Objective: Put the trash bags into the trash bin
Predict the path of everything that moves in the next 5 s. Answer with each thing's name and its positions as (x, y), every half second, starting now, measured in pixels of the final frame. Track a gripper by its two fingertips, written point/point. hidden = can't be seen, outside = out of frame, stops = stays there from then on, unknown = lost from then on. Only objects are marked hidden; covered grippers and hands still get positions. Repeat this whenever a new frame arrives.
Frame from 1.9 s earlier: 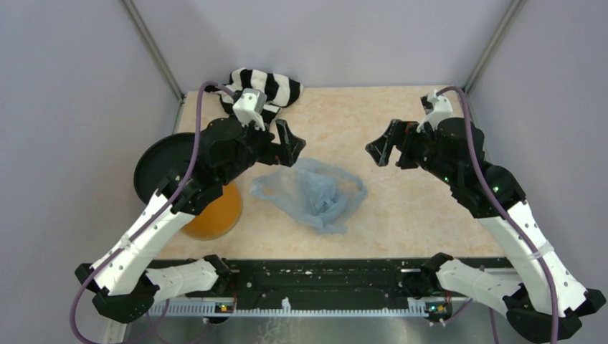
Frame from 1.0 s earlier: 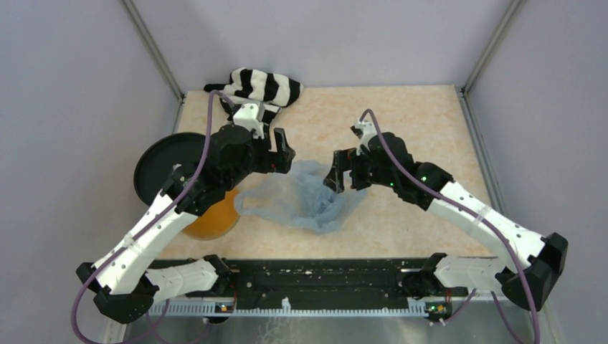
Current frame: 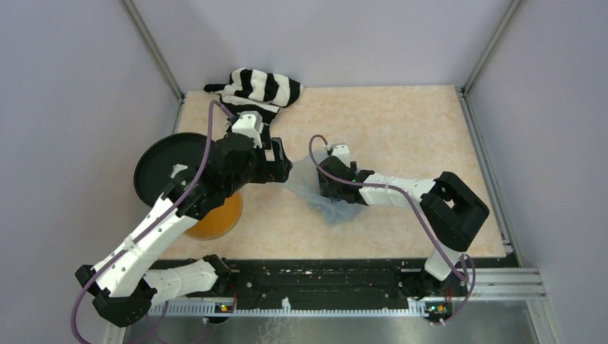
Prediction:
light blue plastic trash bag: (328, 188) (348, 186) (349, 186) (380, 193) (412, 201) (420, 204) (421, 204) (421, 204) (423, 202) stops
orange trash bin: (192, 187) (192, 187) (192, 187) (192, 187) (192, 187) (192, 187) (192, 187) (192, 187) (194, 185) (244, 164) (257, 155)
robot's left gripper: (261, 163)/(290, 164) (267, 167)/(292, 160) (290, 162)/(305, 157) (330, 172)/(330, 172) (336, 153)/(357, 152) (260, 138)/(290, 136) (218, 158)/(242, 153) (213, 159)/(226, 156) (225, 153)/(225, 153) (272, 137)/(272, 137) (282, 122)/(282, 122)
robot's right gripper: (326, 188)/(346, 185) (350, 190)/(371, 189) (351, 188)/(371, 187) (359, 168)/(386, 169) (357, 160)/(386, 160) (339, 164)/(366, 162) (326, 166)/(351, 162) (322, 167)/(346, 163) (321, 173)/(346, 168) (322, 170)/(345, 168) (331, 176)/(349, 181)

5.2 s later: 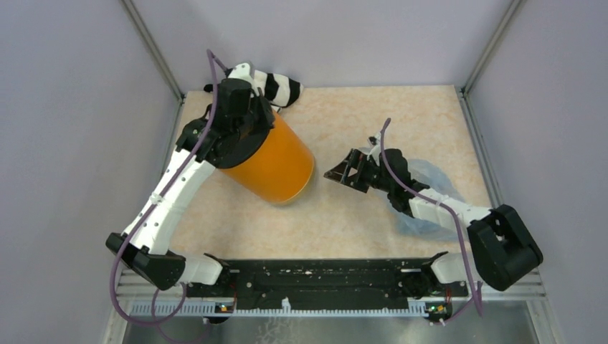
orange trash bin: (259, 153) (252, 151) (248, 151) (274, 153) (300, 144) (328, 130) (337, 115) (329, 104) stops
robot's left gripper: (272, 117)/(272, 117) (250, 119)/(250, 119) (236, 113)/(236, 113) (233, 126)/(233, 126) (234, 125)/(259, 116) (226, 133)/(253, 127) (240, 155)/(265, 151) (245, 160)/(269, 156) (245, 160)/(269, 156) (261, 163)/(283, 162) (289, 176)/(310, 177)
robot's right gripper: (326, 173)/(341, 180) (299, 166)/(308, 173) (295, 152)/(297, 157) (296, 146)/(296, 147) (299, 131)/(300, 131) (315, 119)/(316, 119) (322, 110)/(323, 110) (311, 102)/(322, 98) (301, 104)/(322, 97) (329, 97)/(358, 91) (368, 156)/(397, 154)

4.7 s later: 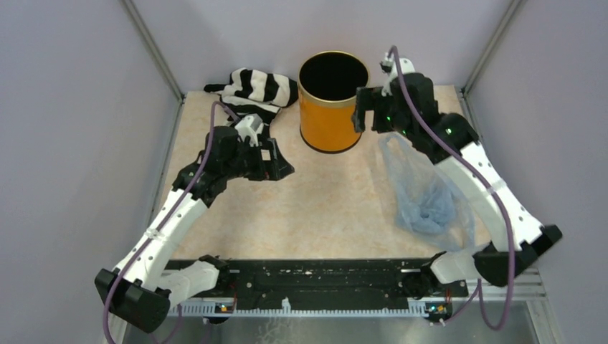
light blue plastic trash bag: (428, 195) (429, 197) (429, 200) (401, 197) (374, 198) (369, 200) (369, 201) (354, 201) (339, 199) (334, 196) (333, 195)
robot's left gripper: (271, 168)/(293, 169) (290, 180)/(311, 180) (289, 185)/(310, 185) (290, 189)/(310, 187) (290, 189)/(309, 184) (292, 185)/(309, 180) (298, 191)/(311, 187) (300, 190)/(300, 190) (276, 189)/(276, 189) (269, 189)/(269, 189) (269, 187)/(269, 187)
robot's right gripper: (353, 117)/(384, 113) (373, 164)/(401, 162) (382, 160)/(396, 159) (363, 163)/(363, 163) (331, 186)/(332, 186) (326, 202)/(327, 202) (325, 205)/(325, 205) (321, 215)/(328, 212) (344, 199)/(363, 196) (386, 191)/(407, 197) (383, 201)/(399, 210)

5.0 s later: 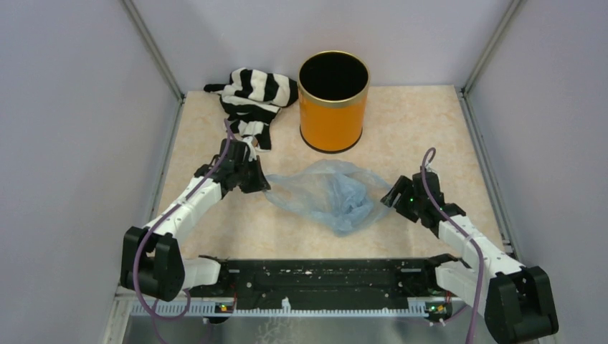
light blue plastic trash bag: (333, 195) (338, 184) (350, 124) (342, 166) (351, 179) (385, 169) (426, 171) (436, 186) (418, 192) (413, 189) (401, 159)
orange trash bin: (333, 102) (333, 102) (333, 102) (333, 102) (333, 102) (333, 102) (333, 102) (333, 102) (333, 102) (338, 115) (330, 132)
robot's left gripper: (269, 187)/(269, 187) (287, 161)/(287, 161) (300, 137)/(300, 137) (292, 208)/(292, 208) (296, 181)/(302, 182) (286, 139)/(310, 141) (283, 106)/(309, 100) (290, 94)/(312, 90) (297, 89)/(312, 88) (305, 90)/(306, 90) (294, 106)/(295, 106)
robot's right gripper: (383, 200)/(398, 209) (384, 138)/(385, 138) (414, 129)/(414, 128) (373, 192)/(374, 192) (403, 142)/(403, 142) (458, 113)/(458, 113) (460, 108)/(461, 108) (429, 120)/(429, 120) (417, 123)/(417, 123) (412, 117)/(412, 117) (447, 79)/(448, 79)

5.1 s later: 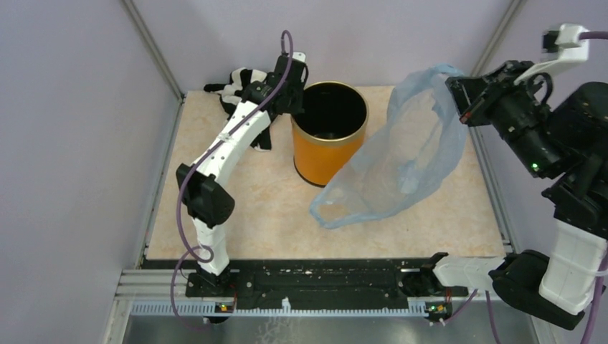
light blue plastic trash bag: (399, 154) (398, 126) (382, 125) (370, 110) (358, 94) (348, 88) (337, 96) (320, 102) (314, 101) (327, 97) (330, 88)
orange trash bin: (329, 134) (319, 150) (316, 155) stops
robot's left gripper: (294, 106)/(295, 106) (281, 127)/(282, 128) (253, 116)/(279, 114) (232, 148)/(248, 142) (269, 160)/(276, 151) (276, 163)/(281, 155) (278, 166)/(280, 164) (244, 128)/(244, 128) (258, 124)/(258, 124) (284, 95)/(284, 95) (288, 83)/(288, 83)
robot's right gripper: (448, 78)/(449, 78) (489, 31)/(489, 31) outside outside outside outside outside (347, 6)/(348, 6) (337, 40)/(362, 30) (370, 91)/(391, 78) (305, 174)/(318, 159)

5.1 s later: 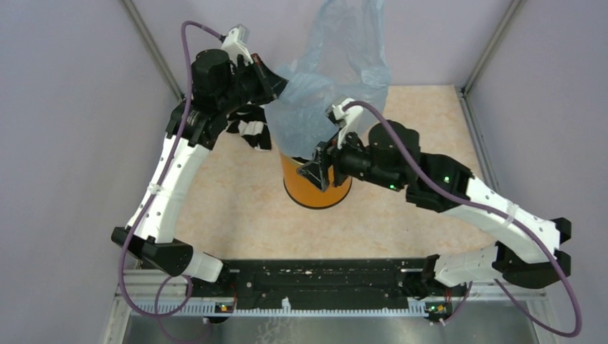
light blue plastic trash bag: (331, 86) (334, 90) (329, 91) (315, 93) (313, 93) (315, 93) (312, 102) (309, 112) (305, 103) stops
robot's left gripper: (290, 83)/(290, 83) (293, 84)/(293, 84) (288, 95)/(288, 95) (262, 97)/(262, 97) (257, 101)/(257, 101) (262, 103)/(262, 103) (263, 104)/(263, 104) (264, 98)/(264, 98) (261, 100)/(261, 100) stops
robot's right gripper: (298, 168)/(312, 155) (299, 143)/(314, 135) (294, 157)/(314, 144) (328, 132)/(356, 112) (400, 88)/(425, 92) (376, 62)/(395, 72) (332, 102)/(345, 103) (329, 138)/(339, 138) (340, 104)/(363, 104) (359, 99)/(380, 107) (347, 90)/(359, 101)

